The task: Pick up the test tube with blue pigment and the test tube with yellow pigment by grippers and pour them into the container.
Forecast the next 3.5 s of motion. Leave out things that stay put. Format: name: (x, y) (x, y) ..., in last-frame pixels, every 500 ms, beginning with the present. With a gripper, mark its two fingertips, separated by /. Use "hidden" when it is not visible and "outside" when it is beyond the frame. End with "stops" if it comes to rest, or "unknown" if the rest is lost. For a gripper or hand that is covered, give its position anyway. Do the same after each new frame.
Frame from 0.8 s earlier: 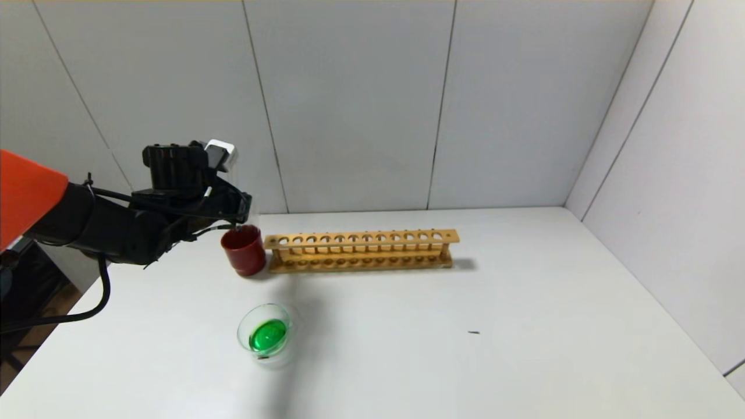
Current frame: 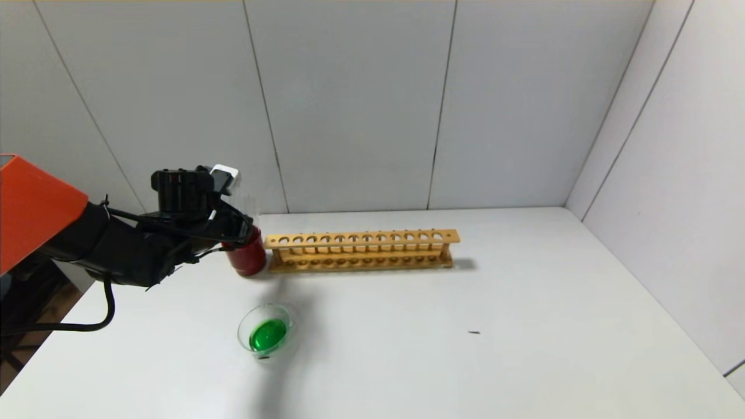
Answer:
robot's left gripper: (239, 217)/(246, 219) (229, 219)/(256, 226) (211, 189)/(258, 201) (115, 118)/(187, 135) outside outside outside outside

